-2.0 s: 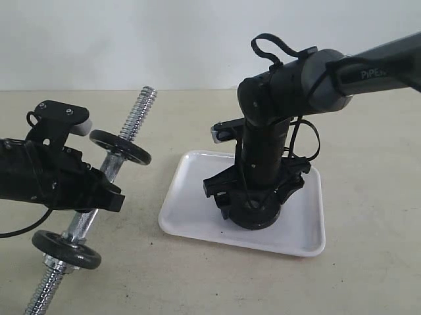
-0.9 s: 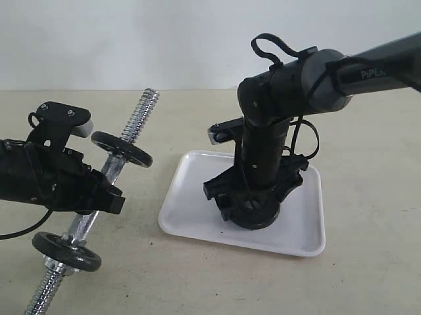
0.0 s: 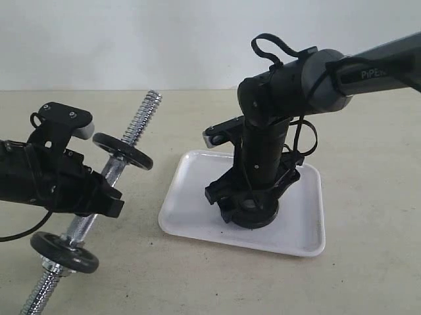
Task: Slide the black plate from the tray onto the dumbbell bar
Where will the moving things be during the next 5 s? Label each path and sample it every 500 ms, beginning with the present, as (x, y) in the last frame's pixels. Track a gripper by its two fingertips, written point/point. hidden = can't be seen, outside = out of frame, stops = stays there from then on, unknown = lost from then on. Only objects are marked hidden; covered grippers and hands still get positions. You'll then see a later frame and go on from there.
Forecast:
black weight plate: (252, 210) (254, 203) (264, 188) (274, 174) (272, 177) (252, 160) (259, 131) (244, 127) (230, 129) (210, 137) (207, 137)
chrome dumbbell bar with plates: (95, 201) (93, 202) (92, 204) (90, 205) (90, 205) (89, 205) (89, 206) (87, 208) (82, 203) stops
robot's left gripper: (107, 188)/(119, 194) (106, 189)/(118, 196) (104, 192)/(116, 200) (103, 193)/(114, 203) (103, 193)/(114, 203) (103, 193)/(114, 203) (104, 194)/(113, 206) (104, 197)/(110, 211) (99, 189)/(103, 205) (98, 188)/(101, 203) (95, 189)/(99, 204)
robot's right gripper: (228, 217)/(270, 197) (229, 213)/(271, 192) (236, 202)/(272, 173) (258, 185)/(289, 155) (262, 198)/(280, 162) (244, 183)/(250, 150) (255, 149)/(255, 118) (240, 146)/(240, 113) (225, 150)/(226, 114) (208, 160)/(207, 122) (207, 158)/(208, 122)

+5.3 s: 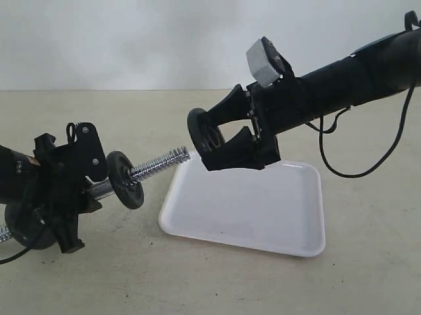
black weight plate: (205, 136) (193, 136) (193, 136) (193, 135) (191, 134) (191, 135) (192, 136) (192, 135) (191, 135) (191, 133) (190, 131)
robot's right gripper: (202, 160)/(203, 123) (190, 159)/(192, 121) (190, 159)/(191, 121) (190, 158)/(191, 120) (187, 157)/(189, 119) (188, 159)/(190, 121) (188, 159)/(190, 122) (184, 151)/(188, 114) (188, 159)/(189, 120) (187, 157)/(189, 119) (186, 154)/(188, 116)

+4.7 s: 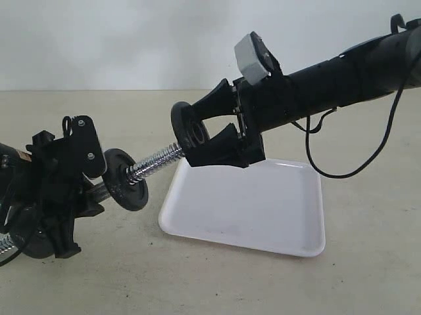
robot's left gripper: (96, 191)/(100, 207) (97, 190)/(101, 206) (101, 191)/(105, 207) (102, 190)/(106, 206) (102, 195)/(106, 211) (103, 197)/(106, 214) (102, 197)/(105, 213) (95, 192)/(99, 208) (93, 188)/(97, 203) (98, 190)/(102, 205) (98, 190)/(102, 205)

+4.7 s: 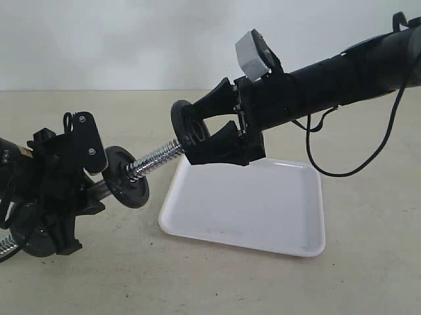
black weight plate: (189, 130) (190, 130) (191, 131) (193, 133) (194, 139) (194, 143) (192, 144) (190, 145) (190, 146) (191, 147) (193, 154)
chrome dumbbell bar with plates: (81, 202) (82, 203) (83, 204) (83, 205) (81, 206) (80, 208) (78, 210) (77, 211) stops
robot's left gripper: (98, 190)/(102, 205) (98, 190)/(102, 205) (98, 190)/(102, 206) (102, 191)/(106, 207) (98, 197)/(102, 213) (97, 196)/(102, 212) (97, 196)/(101, 212) (96, 201)/(99, 217) stops
robot's right gripper: (186, 153)/(189, 115) (186, 152)/(189, 116) (186, 152)/(189, 116) (188, 154)/(191, 118) (191, 163)/(193, 127) (188, 158)/(191, 123) (183, 161)/(187, 125) (185, 167)/(188, 133) (186, 165)/(192, 131) (185, 168)/(188, 133) (188, 175)/(189, 139)

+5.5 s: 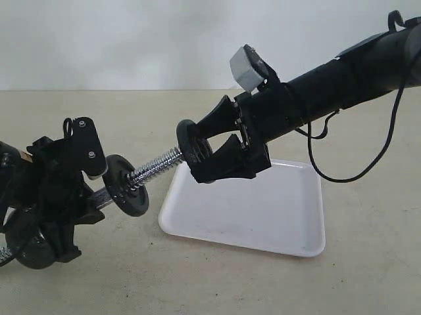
black weight plate: (196, 151) (191, 140) (176, 150) (159, 161) (146, 172) (141, 182) (138, 189) (139, 181) (138, 172) (129, 159) (121, 152)
chrome dumbbell bar with plates: (79, 211) (84, 206) (84, 206) (84, 207) (83, 209) (82, 214) (83, 222) (87, 221) (91, 220) (95, 215) (96, 213)
robot's left gripper: (97, 200)/(101, 216) (101, 194)/(106, 209) (101, 192)/(106, 208) (101, 194)/(105, 210) (100, 198)/(104, 215) (101, 196)/(105, 212) (99, 215)/(102, 232) (99, 209)/(105, 223) (106, 206)/(116, 217) (105, 199)/(119, 205) (105, 201)/(119, 203)
robot's right gripper: (192, 172)/(192, 136) (185, 160)/(188, 125) (169, 172)/(173, 134) (153, 184)/(158, 143) (137, 197)/(144, 154) (133, 191)/(148, 153) (125, 175)/(149, 142) (126, 168)/(154, 138) (132, 116)/(159, 97) (163, 122)/(164, 122) (216, 157)/(216, 157)

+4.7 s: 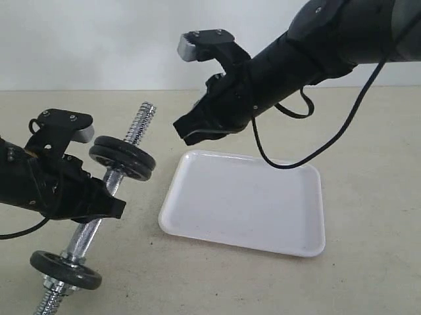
black weight plate: (125, 154) (119, 151) (114, 155) (123, 144) (130, 140) (131, 142) (133, 143) (135, 144) stops
chrome dumbbell bar with plates: (96, 213) (97, 213) (99, 208) (112, 190) (120, 179) stops
robot's left gripper: (105, 200)/(119, 205) (106, 202)/(121, 203) (106, 200)/(121, 198) (118, 183)/(132, 179) (124, 178)/(138, 175) (122, 174)/(136, 171) (110, 136)/(137, 131) (111, 138)/(139, 134) (107, 110)/(136, 107) (91, 84)/(123, 84) (67, 73)/(97, 73)
robot's right gripper: (186, 139)/(186, 139) (221, 164)/(221, 164) (224, 175)/(224, 175) (225, 177)/(225, 177) (225, 176)/(225, 176) (224, 173)/(224, 173) (224, 172)/(224, 172) (224, 172)/(224, 172) (222, 162)/(222, 162) (222, 152)/(222, 152) (227, 141)/(227, 141)

